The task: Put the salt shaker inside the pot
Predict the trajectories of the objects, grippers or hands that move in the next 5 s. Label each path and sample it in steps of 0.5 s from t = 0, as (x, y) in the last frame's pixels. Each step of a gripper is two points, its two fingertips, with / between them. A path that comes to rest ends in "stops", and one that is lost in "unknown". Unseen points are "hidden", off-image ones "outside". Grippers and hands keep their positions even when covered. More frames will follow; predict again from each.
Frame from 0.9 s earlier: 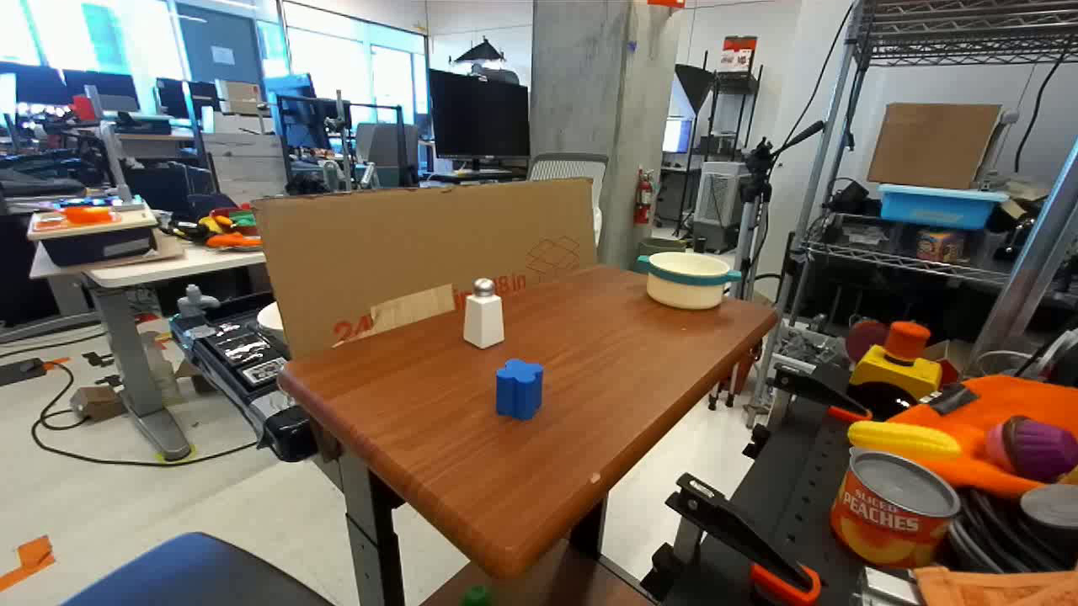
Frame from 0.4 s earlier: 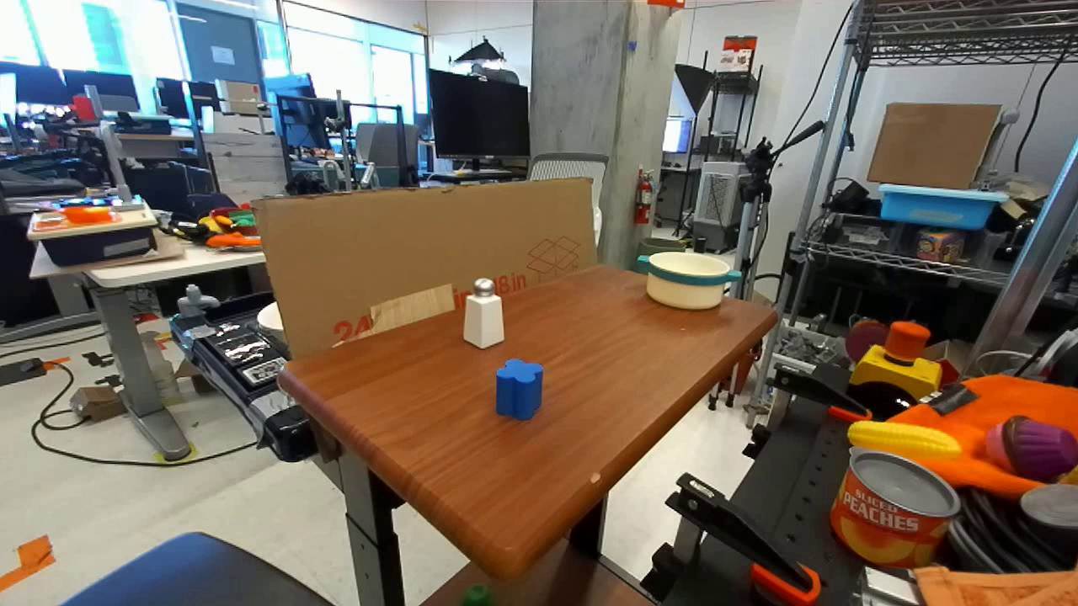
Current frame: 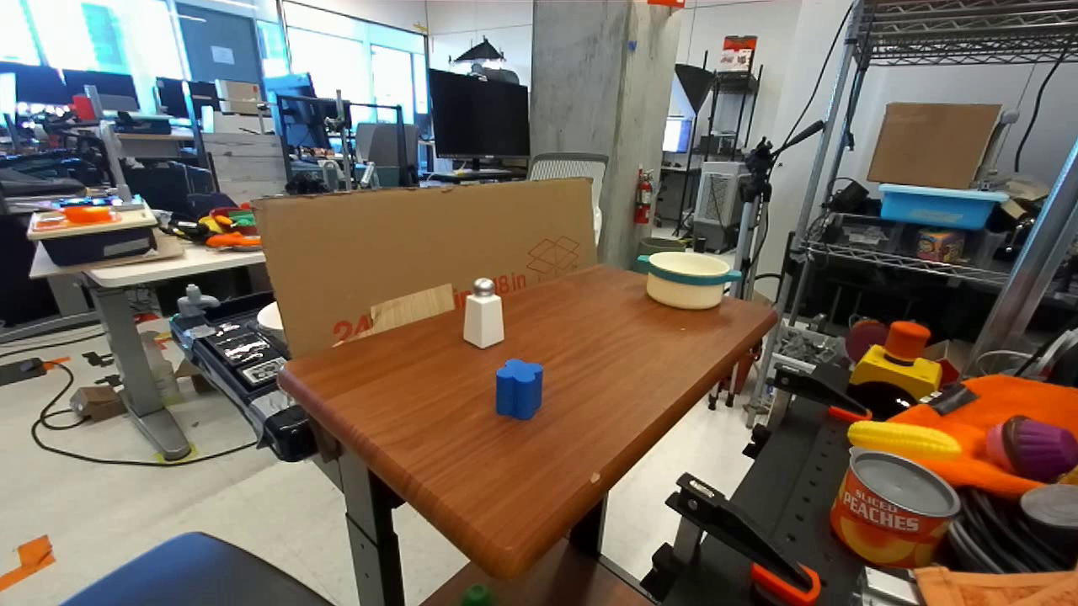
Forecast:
white salt shaker with metal cap: (483, 315) (483, 315) (483, 315) (483, 315) (483, 315) (483, 315) (482, 303) (523, 212) (613, 189) (665, 202) (682, 225)
gripper: outside (764, 73)/(688, 66) (603, 135)/(515, 125) (521, 202)/(441, 206) (511, 261)/(438, 276) (512, 298)/(458, 316) (497, 300)/(471, 309) (533, 214)/(506, 216) (632, 194)/(607, 192) (680, 204)/(657, 202) (695, 231)/(673, 230)

